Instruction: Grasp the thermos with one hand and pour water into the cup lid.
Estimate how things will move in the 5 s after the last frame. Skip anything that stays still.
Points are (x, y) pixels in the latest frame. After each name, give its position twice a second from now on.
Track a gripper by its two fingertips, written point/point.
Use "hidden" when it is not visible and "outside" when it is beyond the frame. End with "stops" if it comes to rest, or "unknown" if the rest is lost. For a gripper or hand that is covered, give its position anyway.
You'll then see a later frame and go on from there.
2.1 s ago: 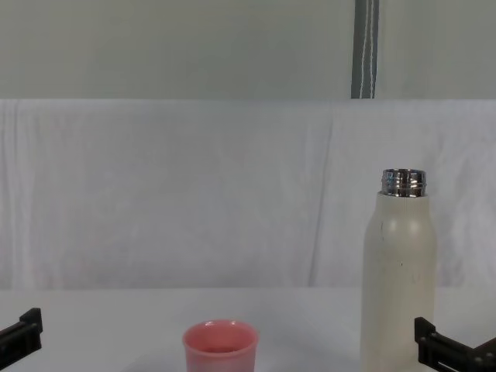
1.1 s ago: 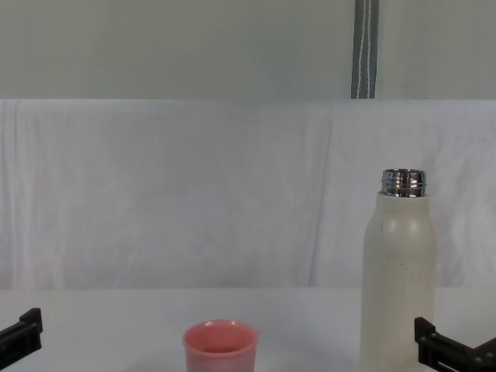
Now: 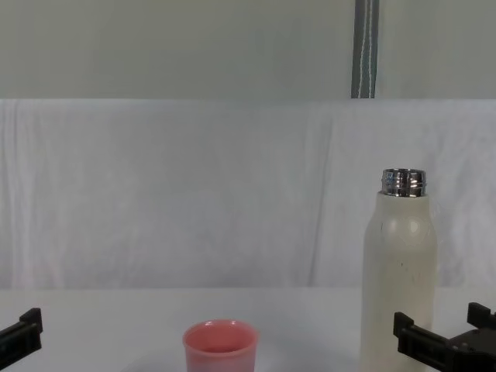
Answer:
cream thermos bottle: (400, 284) (400, 284) (400, 284) (400, 284) (399, 283) (395, 283) (391, 282) (392, 282) (393, 282) (389, 265) (380, 237)
robot's right gripper: (396, 313)/(466, 308) (383, 301)/(449, 297) (380, 293)/(445, 290) (372, 287)/(436, 285) (366, 283)/(428, 281) (356, 286)/(417, 282) (350, 283)/(410, 279) (350, 285)/(409, 282) (352, 285)/(408, 282) (353, 269)/(409, 262) (343, 247)/(397, 224)

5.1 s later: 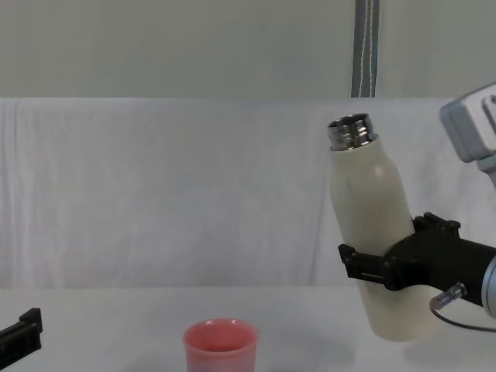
cream thermos bottle: (378, 231) (349, 218) (332, 242) (325, 267) (328, 276) (330, 284) (333, 289) (334, 288) (335, 282) (336, 277) (336, 273)
robot's right gripper: (340, 244)/(392, 218) (320, 246)/(363, 197) (314, 276)/(342, 214) (312, 295)/(333, 229) (315, 306)/(329, 238) (319, 313)/(332, 245) (323, 319)/(333, 251) (327, 317)/(334, 249) (327, 309)/(332, 241) (331, 305)/(334, 237) (331, 299)/(333, 232)

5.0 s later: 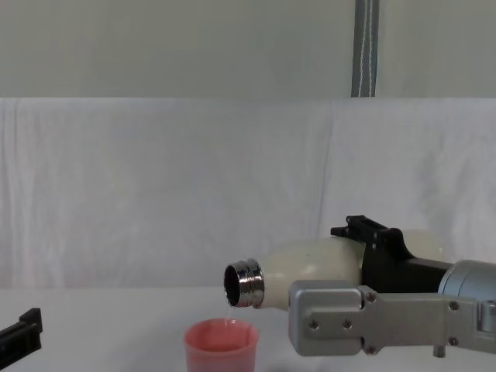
cream thermos bottle: (336, 273) (334, 270) (332, 268) (331, 267) (329, 262) (323, 240) (323, 202) (339, 181) (356, 174) (377, 193) (398, 211)
robot's right gripper: (331, 299)/(333, 232) (330, 296)/(331, 228) (328, 294)/(329, 226) (329, 294)/(329, 226) (329, 293)/(331, 225) (309, 274)/(330, 207) (291, 229)/(331, 171) (305, 208)/(356, 165) (315, 191)/(370, 159) (339, 198)/(396, 179) (356, 220)/(412, 204)

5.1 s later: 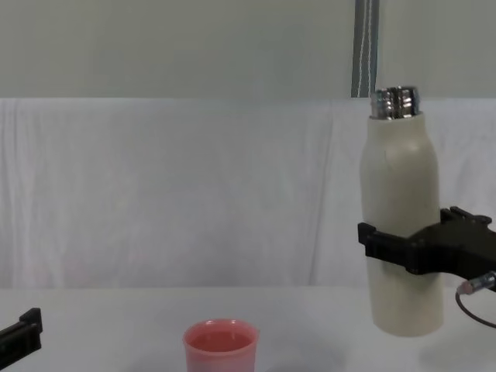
cream thermos bottle: (402, 215) (408, 236) (414, 258) (416, 269) (416, 274) (416, 279) (416, 281) stops
robot's right gripper: (360, 224)/(415, 209) (370, 248)/(426, 235) (375, 261)/(430, 252) (374, 276)/(428, 267) (373, 284)/(428, 276) (374, 284)/(429, 278) (374, 284)/(429, 277) (373, 284)/(430, 277) (372, 283)/(429, 276) (373, 281)/(430, 274) (378, 284)/(435, 277)

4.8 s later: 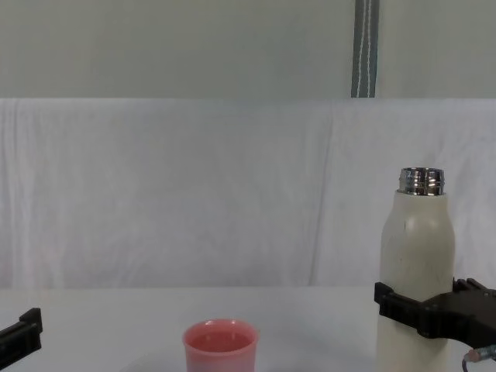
robot's right gripper: (376, 283)/(433, 276) (379, 288)/(438, 281) (386, 296)/(445, 289) (394, 297)/(455, 290) (399, 297)/(462, 287) (394, 293)/(459, 282) (395, 309)/(463, 297) (384, 327)/(452, 315) (384, 338)/(454, 326) (392, 343)/(462, 332) (392, 343)/(462, 332)

